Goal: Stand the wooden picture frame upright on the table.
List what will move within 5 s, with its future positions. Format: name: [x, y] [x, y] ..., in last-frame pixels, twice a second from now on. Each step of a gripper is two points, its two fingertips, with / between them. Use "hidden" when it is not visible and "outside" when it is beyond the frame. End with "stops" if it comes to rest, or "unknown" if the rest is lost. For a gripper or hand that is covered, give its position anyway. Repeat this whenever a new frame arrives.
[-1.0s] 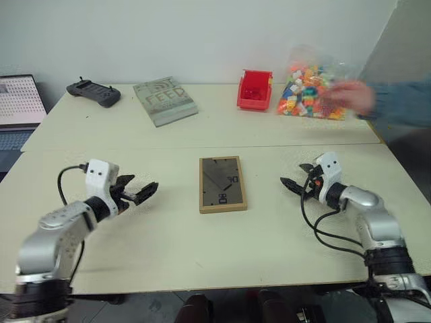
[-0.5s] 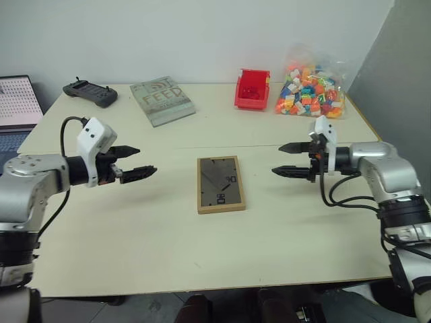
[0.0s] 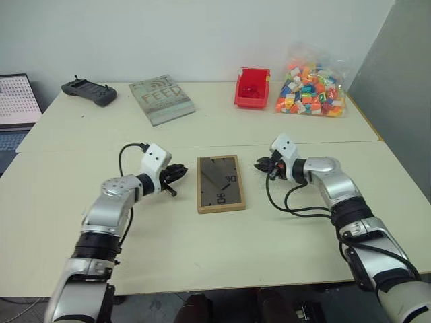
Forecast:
wooden picture frame: [221, 184] [220, 190] [222, 200] [225, 210] [228, 216] [219, 220] [215, 196] [207, 144] [207, 137] [210, 161] [221, 174]
left gripper: [188, 170]/[184, 166] [197, 188]/[195, 186] [199, 208]/[197, 207] [201, 228]/[199, 228] [208, 236]/[204, 239] [215, 236]/[211, 239] [212, 207]/[209, 211] [204, 158]/[201, 161] [204, 151]/[201, 154] [205, 171]/[203, 174] [214, 180]/[211, 184]
right gripper: [254, 166]/[257, 161] [242, 184]/[243, 182] [247, 191]/[249, 189] [252, 199]/[254, 197] [249, 204]/[251, 202] [244, 202]/[246, 200] [258, 171]/[260, 170] [228, 134]/[232, 123] [198, 141]/[213, 120] [242, 156]/[250, 132] [238, 135]/[237, 160]

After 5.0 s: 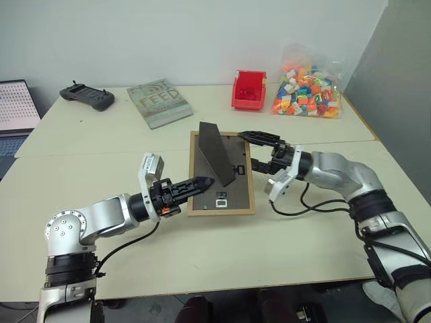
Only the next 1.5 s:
wooden picture frame: [221, 174] [226, 170] [227, 147] [215, 155]
left gripper: [214, 180]/[211, 184] [211, 178]/[208, 181] [189, 164]/[181, 165] [200, 194]/[174, 183]
right gripper: [238, 135]/[237, 160] [230, 146]/[232, 155] [234, 147]/[234, 157] [213, 175]/[218, 171]

